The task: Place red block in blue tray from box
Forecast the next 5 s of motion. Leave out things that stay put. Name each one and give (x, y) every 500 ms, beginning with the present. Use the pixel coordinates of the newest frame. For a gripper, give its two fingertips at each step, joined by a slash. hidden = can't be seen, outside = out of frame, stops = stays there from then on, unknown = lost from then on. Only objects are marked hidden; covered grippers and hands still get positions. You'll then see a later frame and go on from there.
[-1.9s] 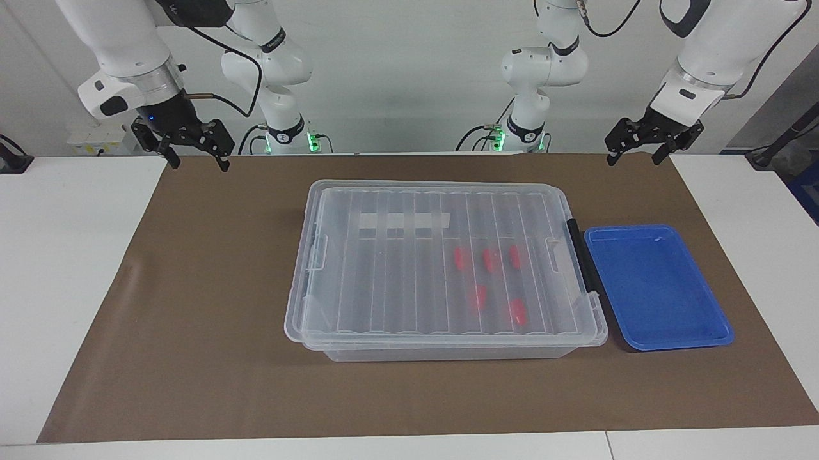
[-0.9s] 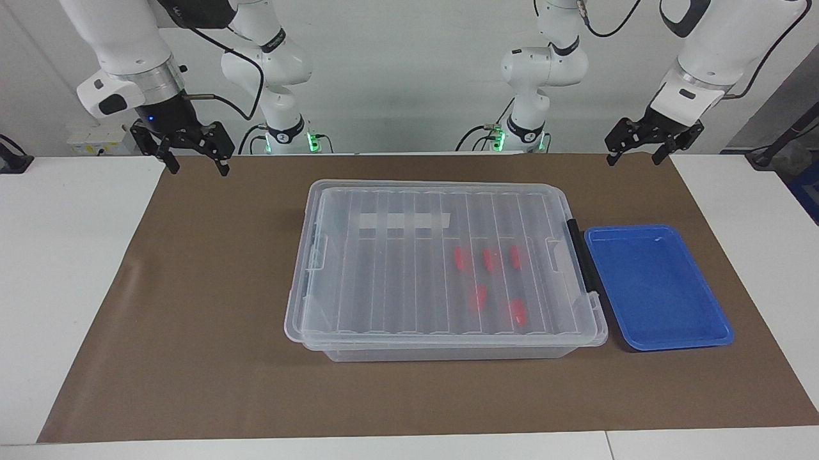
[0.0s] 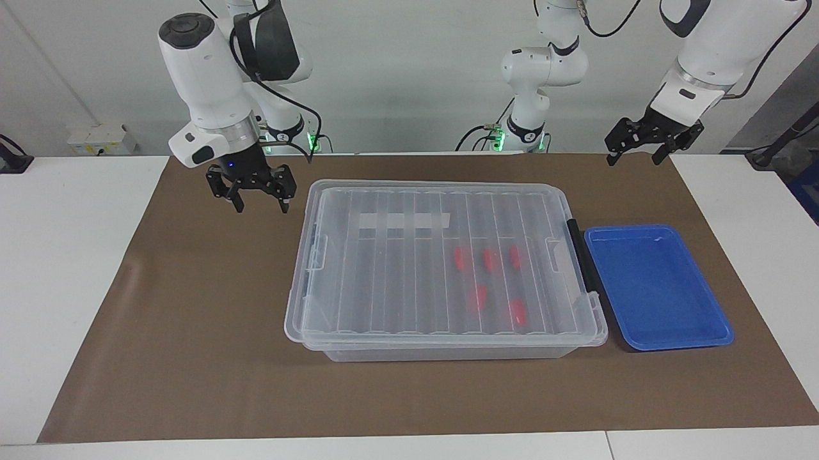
clear plastic lid: (440, 261) (440, 261) (440, 261) (432, 261) (424, 261) (410, 261) (380, 261) (356, 261) (341, 261) (331, 261) (329, 261)
robot's left gripper: (614, 162)/(656, 161) (614, 162)/(656, 161) (614, 162)/(656, 161) (614, 162)/(656, 161) (614, 162)/(656, 161) (614, 162)/(656, 161) (614, 162)/(656, 161) (609, 161)/(651, 160) (570, 181)/(607, 172) (527, 225)/(559, 211) (503, 272)/(535, 259)
robot's right gripper: (243, 209)/(284, 210) (266, 229)/(306, 230) (273, 237)/(312, 238) (273, 239)/(311, 240) (267, 241)/(306, 242) (240, 246)/(280, 244) (215, 247)/(257, 241) (193, 247)/(234, 236) (181, 245)/(222, 230) (173, 244)/(214, 229) (170, 244)/(211, 228)

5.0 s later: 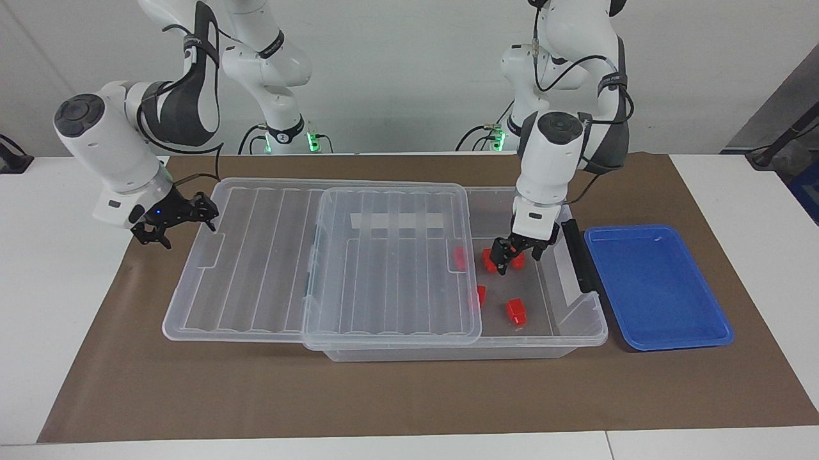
red block: (516, 312) (516, 312) (516, 312) (516, 312) (516, 312) (516, 312) (518, 313) (522, 312) (530, 291) (567, 235) (673, 239)
robot's left gripper: (503, 271)/(535, 258) (503, 281)/(538, 271) (512, 303)/(547, 295) (518, 318)/(554, 311) (499, 313)/(534, 308) (498, 313)/(532, 308) (505, 315)/(526, 312) (512, 314)/(525, 312) (520, 290)/(534, 287) (556, 231)/(570, 228) (665, 235)/(681, 234)
robot's right gripper: (170, 244)/(211, 228) (160, 243)/(202, 228) (160, 242)/(202, 227) (174, 222)/(217, 212) (198, 194)/(242, 193) (186, 170)/(233, 169) (177, 165)/(225, 165) (176, 164)/(223, 166) (173, 162)/(220, 165) (168, 152)/(216, 155) (168, 150)/(216, 152)

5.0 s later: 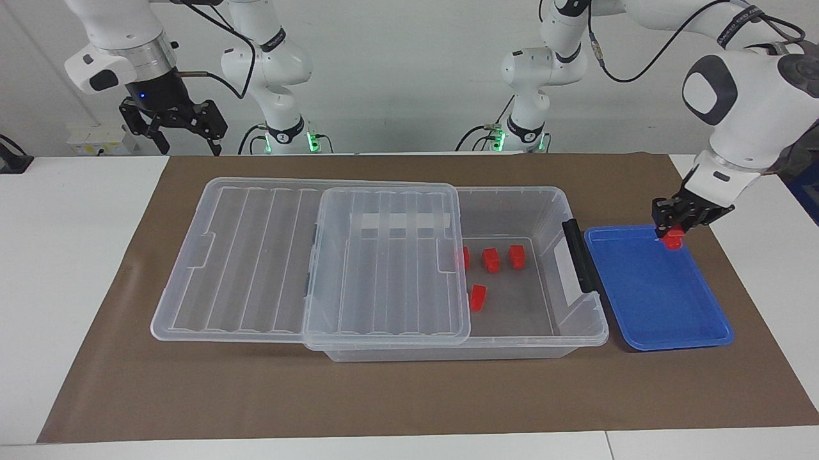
clear plastic lid: (320, 259) (320, 259) (320, 259) (320, 259) (320, 259) (320, 259) (320, 259) (320, 259) (323, 259) (341, 260) (370, 261)
red block: (673, 238) (671, 267) (661, 278) (650, 289) (647, 292) stops
robot's left gripper: (662, 234)/(678, 234) (664, 265)/(679, 264) (652, 277)/(666, 277) (642, 289)/(655, 288) (638, 295)/(651, 294) (628, 294)/(658, 293) (644, 272)/(683, 271) (659, 202)/(701, 202) (648, 160)/(692, 161) (629, 168)/(673, 170) (615, 195)/(658, 199)
robot's right gripper: (168, 150)/(216, 152) (169, 171)/(217, 173) (168, 174)/(215, 177) (167, 175)/(213, 178) (171, 176)/(215, 178) (179, 188)/(202, 190) (156, 219)/(157, 219) (154, 263)/(154, 263) (170, 272)/(170, 272) (196, 273)/(197, 273) (224, 270)/(224, 270)

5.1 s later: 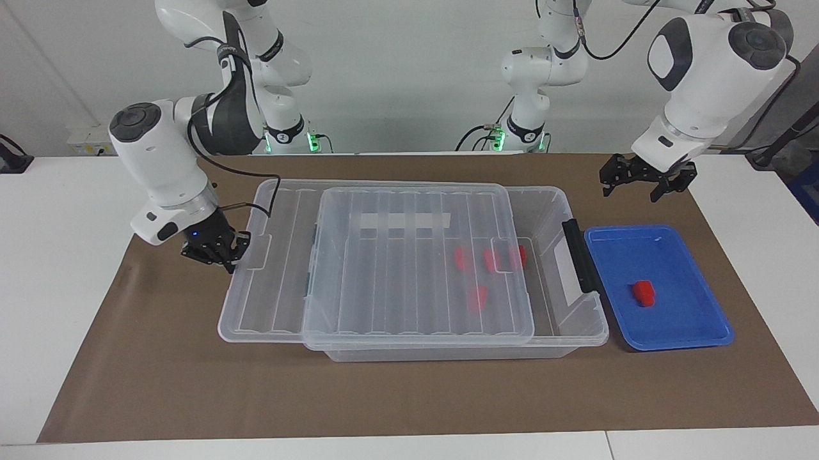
clear plastic lid: (377, 261) (411, 261) (427, 261) (442, 261) stops
robot's left gripper: (609, 193)/(653, 198) (606, 187)/(651, 193) (613, 177)/(660, 182) stops
robot's right gripper: (234, 270)/(234, 270) (267, 266)/(267, 266) (288, 262)/(289, 262) (295, 260)/(296, 260) (291, 256)/(292, 256) (264, 237)/(265, 236) (241, 216)/(249, 217) (192, 182)/(235, 186) (186, 170)/(230, 176) stops

